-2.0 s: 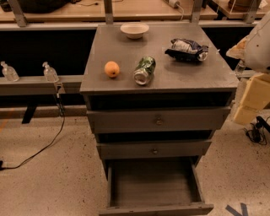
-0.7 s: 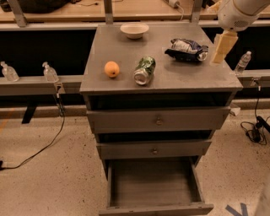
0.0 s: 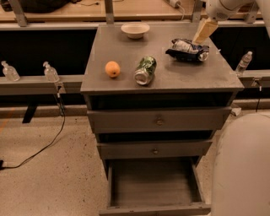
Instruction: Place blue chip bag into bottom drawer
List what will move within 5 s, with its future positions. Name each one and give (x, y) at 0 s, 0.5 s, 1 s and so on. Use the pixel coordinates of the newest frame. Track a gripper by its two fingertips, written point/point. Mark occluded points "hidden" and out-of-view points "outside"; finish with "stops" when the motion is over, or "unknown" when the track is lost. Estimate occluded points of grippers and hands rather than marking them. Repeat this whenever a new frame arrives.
blue chip bag: (187, 50) (187, 50) (187, 50) (187, 50) (187, 50) (188, 50) (185, 48) (186, 41) (187, 38) (196, 37) (196, 44)
robot gripper: (195, 43)/(202, 4) (190, 39)/(194, 14) (185, 48)/(187, 29) (180, 57)/(184, 22) (180, 62)/(184, 29) (186, 54)/(187, 40) (188, 43)/(189, 37) (191, 37)/(192, 31) (196, 33)/(197, 25) (205, 33)/(207, 24) (206, 40)/(208, 31)

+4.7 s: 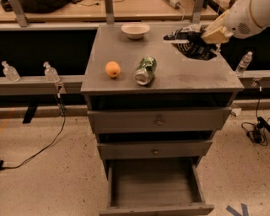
blue chip bag: (193, 42) (197, 45) (202, 72) (202, 111) (194, 137) (185, 151) (176, 153) (136, 162) (118, 175) (119, 180) (124, 181)
robot gripper: (202, 38)/(205, 30) (208, 40)/(210, 32) (212, 68)/(214, 60) (212, 108)/(213, 100) (202, 133)/(203, 127) (194, 147)/(194, 141) (188, 150)/(189, 143) (150, 161)/(151, 155) (129, 172)/(129, 167) (128, 177)/(127, 173) (132, 178)/(132, 174)

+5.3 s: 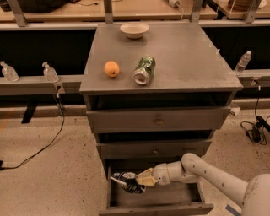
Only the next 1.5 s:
blue chip bag: (129, 182) (128, 183) (131, 190) (135, 198)
robot gripper: (136, 181)/(137, 176) (135, 181)/(135, 177) (134, 186)/(135, 174) (134, 192)/(136, 170)

